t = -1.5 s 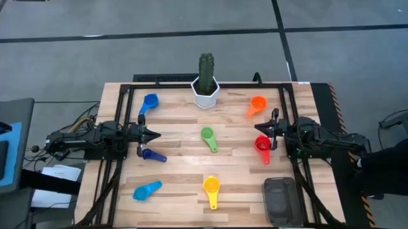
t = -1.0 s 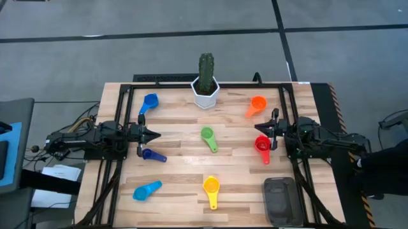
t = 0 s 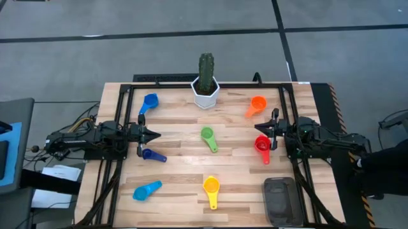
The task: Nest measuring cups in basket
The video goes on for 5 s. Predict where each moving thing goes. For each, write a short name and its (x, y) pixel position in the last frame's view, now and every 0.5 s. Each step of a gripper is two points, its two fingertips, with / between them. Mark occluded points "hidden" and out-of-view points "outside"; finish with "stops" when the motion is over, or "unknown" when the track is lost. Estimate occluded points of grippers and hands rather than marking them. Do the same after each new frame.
robot's left gripper: (161, 136)/(161, 136) (161, 136)/(161, 136) (161, 135)/(161, 135) (160, 125)/(160, 125) (158, 119)/(158, 119) (153, 111)/(155, 112) (156, 102)/(159, 104) (173, 111)/(176, 114) (179, 127)/(182, 129) (179, 120)/(182, 122) (213, 121)/(216, 123)
robot's right gripper: (255, 128)/(255, 126) (255, 128)/(255, 126) (255, 128)/(255, 126) (255, 128)/(255, 125) (260, 115)/(260, 113) (262, 108)/(262, 108) (261, 109)/(261, 109) (258, 121)/(260, 121) (254, 123)/(257, 121) (261, 107)/(264, 106) (266, 110)/(269, 109)

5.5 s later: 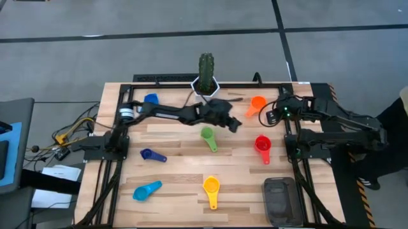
red measuring cup: (263, 147) (263, 147) (263, 147) (263, 147) (263, 147) (263, 147) (264, 147) (263, 147) (259, 148) (258, 146) (247, 132)
robot's left gripper: (240, 123)/(243, 125) (253, 137)/(257, 139) (252, 134)/(256, 138) (249, 134)/(252, 137) (251, 136)/(254, 139) (255, 132)/(258, 135) (256, 136)/(260, 139) (254, 135)/(258, 139) (255, 137)/(257, 139) (253, 138)/(253, 138) (245, 123)/(245, 123)
robot's right gripper: (272, 113)/(276, 112) (275, 115)/(278, 115) (275, 118)/(278, 117) (272, 134)/(276, 133) (268, 137)/(274, 134) (270, 133)/(276, 131) (268, 134)/(274, 133) (268, 135)/(274, 133) (269, 135)/(275, 133) (269, 135)/(275, 133) (267, 128)/(272, 126)

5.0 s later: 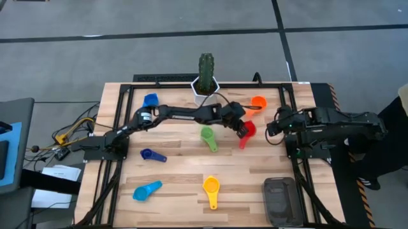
red measuring cup: (247, 132) (246, 116) (247, 113) (248, 110) (249, 107) (251, 103) (251, 103) (253, 103) (258, 101) stops
robot's left gripper: (245, 123)/(245, 123) (243, 109)/(243, 109) (244, 111)/(244, 111) (244, 108)/(244, 108) (245, 97)/(245, 97) (246, 92)/(246, 92) (247, 95)/(247, 95) (247, 95)/(247, 95) (237, 83)/(241, 85) (215, 70)/(219, 74) (209, 62)/(211, 66)
robot's right gripper: (267, 128)/(272, 126) (261, 121)/(266, 120) (253, 113)/(259, 110) (250, 115)/(255, 112) (262, 106)/(266, 105) (252, 111)/(256, 109) (252, 110)/(253, 110) (250, 112)/(250, 112) (255, 106)/(255, 106) stops

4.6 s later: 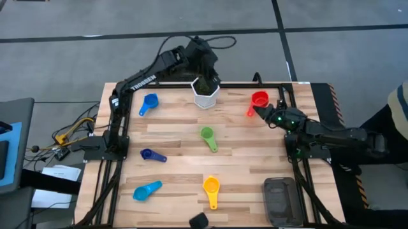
robot's left gripper: (214, 69)/(218, 74) (207, 59)/(210, 64) (212, 64)/(214, 68) (214, 61)/(216, 66) (210, 56)/(212, 61) stops
robot's right gripper: (253, 106)/(253, 106) (254, 106)/(254, 106) (251, 108)/(251, 108) (253, 107)/(253, 107) (252, 107)/(252, 107) (251, 106)/(251, 106) (250, 106)/(251, 107) (246, 110)/(247, 113) (245, 119)/(246, 122) (255, 107)/(255, 107) (258, 110)/(259, 110)

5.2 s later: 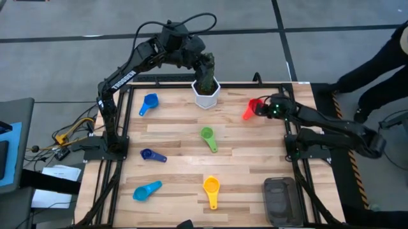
robot's left gripper: (210, 59)/(213, 64) (202, 67)/(205, 72) (222, 101)/(224, 106) (237, 109)/(239, 114) (242, 115)/(244, 119) (241, 116)/(242, 119) (239, 112)/(240, 114) (242, 115)/(243, 117) (243, 116)/(243, 119) (240, 112)/(241, 114) (232, 109)/(234, 111)
robot's right gripper: (257, 108)/(258, 109) (253, 113)/(253, 113) (257, 119)/(257, 119) (260, 120)/(260, 120) (258, 120)/(259, 120) (253, 121)/(253, 121) (250, 119)/(250, 119) (249, 119)/(249, 119) (249, 119)/(249, 119) (250, 118)/(252, 118) (251, 116)/(252, 116)

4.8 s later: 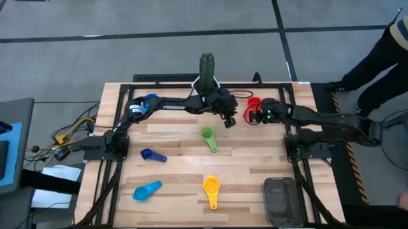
blue measuring cup: (149, 103) (149, 103) (149, 103) (149, 103) (149, 103) (149, 103) (149, 103) (150, 104) (157, 107) (173, 115) (196, 125)
robot's left gripper: (237, 109)/(237, 112) (229, 113)/(230, 116) (216, 126)/(218, 128) (186, 127)/(188, 129) (165, 118)/(167, 120) (147, 98)/(152, 99) (146, 99)/(152, 100) (148, 100)/(149, 100) (153, 100)/(153, 100) (170, 112)/(170, 112) (193, 124)/(193, 124)
robot's right gripper: (251, 116)/(253, 116) (248, 120)/(250, 120) (246, 126)/(247, 125) (251, 123)/(252, 123) (249, 122)/(252, 121) (253, 103)/(258, 105) (251, 99)/(255, 100) (249, 100)/(253, 102) (245, 106)/(248, 107) (240, 117)/(242, 117) (236, 126)/(238, 123)

